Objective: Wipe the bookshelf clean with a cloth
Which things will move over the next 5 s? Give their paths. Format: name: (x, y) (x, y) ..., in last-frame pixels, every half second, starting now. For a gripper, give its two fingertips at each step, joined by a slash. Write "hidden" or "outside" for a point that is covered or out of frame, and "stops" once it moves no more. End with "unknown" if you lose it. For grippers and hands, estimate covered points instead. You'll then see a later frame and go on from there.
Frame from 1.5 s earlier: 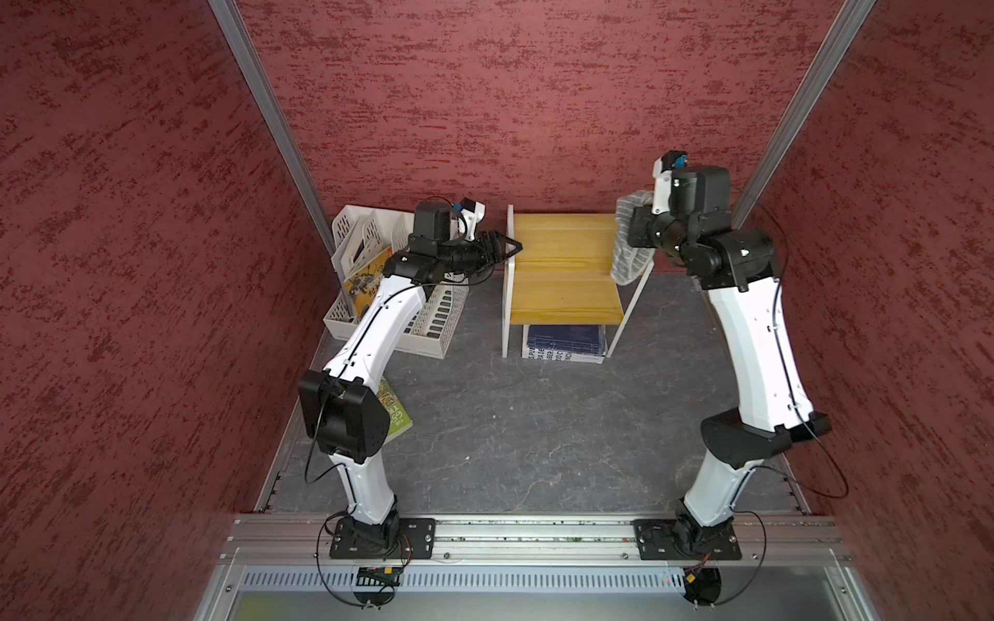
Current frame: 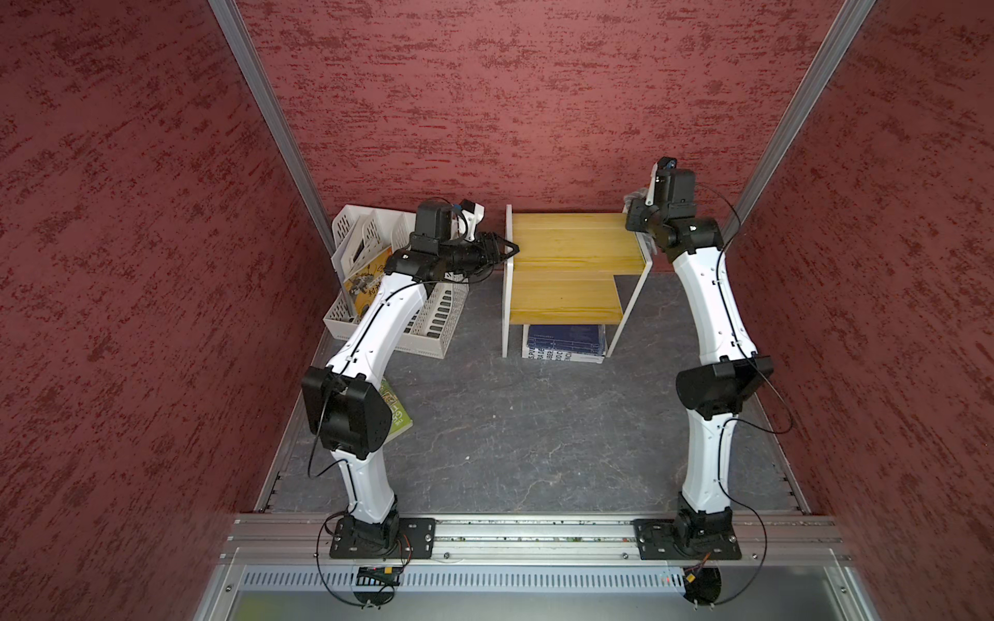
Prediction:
grey striped cloth: (638, 213) (643, 224) (654, 254) (623, 248) (567, 244) (516, 263) (506, 253) (513, 228) (511, 216) (512, 234) (518, 279)
robot's left gripper: (507, 257)/(519, 250) (507, 257)/(518, 250) (507, 258)/(520, 250) (492, 254)/(509, 243) (437, 268)/(452, 255) (431, 278)/(446, 265) (430, 278)/(445, 264) (429, 279)/(443, 265) (430, 287)/(445, 272) stops
robot's right gripper: (640, 208)/(642, 209) (640, 212)/(642, 212) (653, 245)/(656, 245) (643, 228)/(645, 228) (536, 241)/(538, 240) (507, 254)/(509, 253) (511, 239)/(513, 238) (514, 218)/(517, 216) (513, 208)/(519, 206) (512, 221)/(516, 219) (509, 261)/(513, 258)

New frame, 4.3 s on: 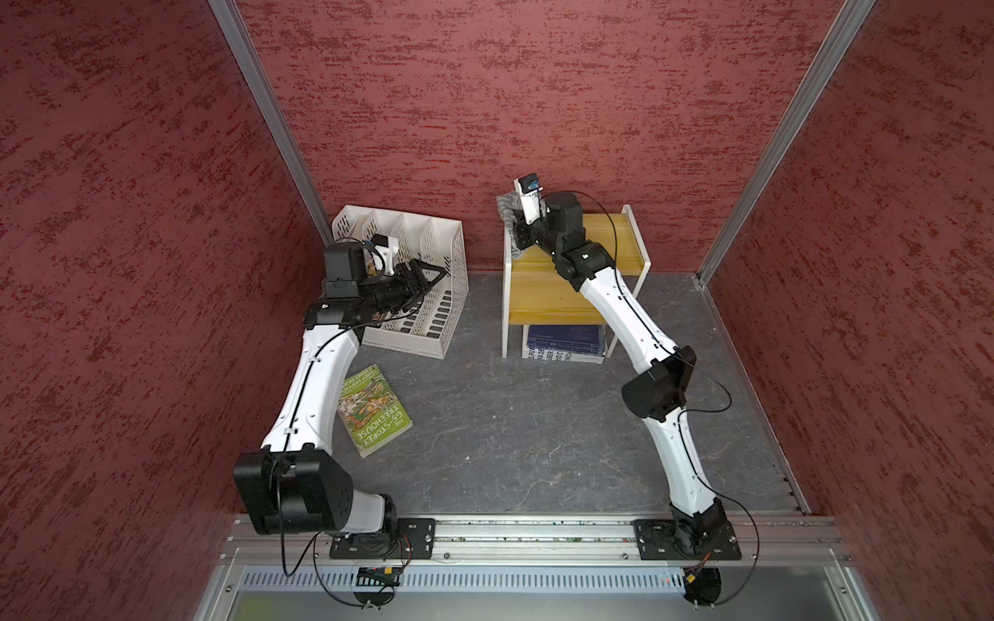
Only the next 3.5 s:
grey striped cloth: (511, 220) (513, 261) (528, 315) (567, 412) (576, 427) stops
robot's left gripper: (430, 286)/(444, 271) (429, 287)/(444, 273) (423, 297)/(444, 279) (412, 289)/(434, 272) (407, 293)/(429, 274) (365, 332)/(396, 313) (353, 347)/(393, 332) (372, 351)/(412, 347)
robot's right gripper: (512, 212)/(517, 210) (509, 249)/(512, 245) (527, 307)/(530, 304) (560, 399)/(563, 396) (558, 406)/(584, 388) (627, 367)/(670, 367) (649, 361)/(689, 370) (638, 351)/(675, 355)

